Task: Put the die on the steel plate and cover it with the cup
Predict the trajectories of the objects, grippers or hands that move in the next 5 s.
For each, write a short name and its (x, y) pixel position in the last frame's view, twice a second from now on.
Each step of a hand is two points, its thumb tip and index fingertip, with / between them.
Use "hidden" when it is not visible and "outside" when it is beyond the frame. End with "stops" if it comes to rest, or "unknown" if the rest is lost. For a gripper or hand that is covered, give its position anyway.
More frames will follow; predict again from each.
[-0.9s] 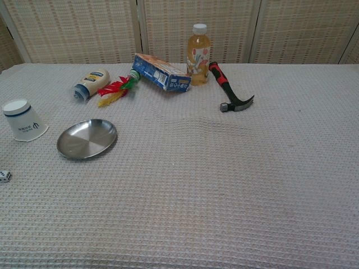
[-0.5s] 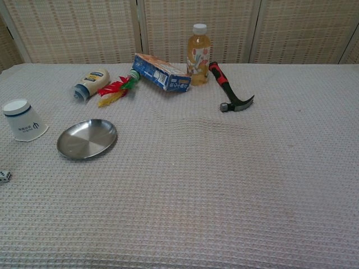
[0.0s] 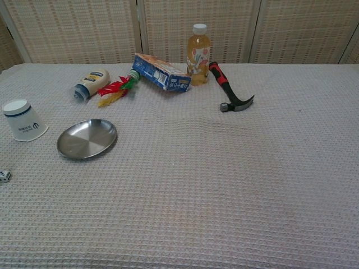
white die: (4, 177) (4, 177) (4, 177) (4, 173) (54, 144) (86, 132) (85, 145) stops
left robot hand: outside (1, 187)/(15, 165) (2, 184)/(10, 171) (4, 179)/(8, 167) (54, 149)/(58, 138) (83, 133)/(90, 120) (65, 125)/(80, 97) (18, 114)/(34, 72) (21, 117)/(34, 96) (20, 118)/(30, 103) (23, 117)/(31, 103)

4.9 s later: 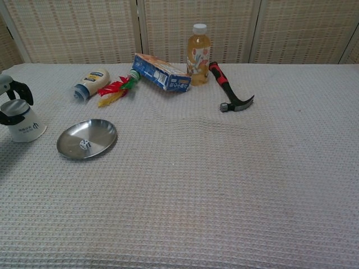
white paper cup: (23, 122) (24, 117) (62, 119) (84, 124) (80, 126) (81, 125) (82, 127) (78, 125) (73, 122) (45, 122) (17, 136)
left robot hand: (23, 118)/(31, 104) (24, 113)/(30, 99) (61, 115)/(69, 101) (84, 121)/(93, 106) (81, 124)/(89, 109) (81, 122)/(89, 108) (83, 123)/(90, 110) (80, 122)/(88, 108) (75, 119)/(82, 105) (45, 119)/(53, 104) (14, 137)/(29, 110)

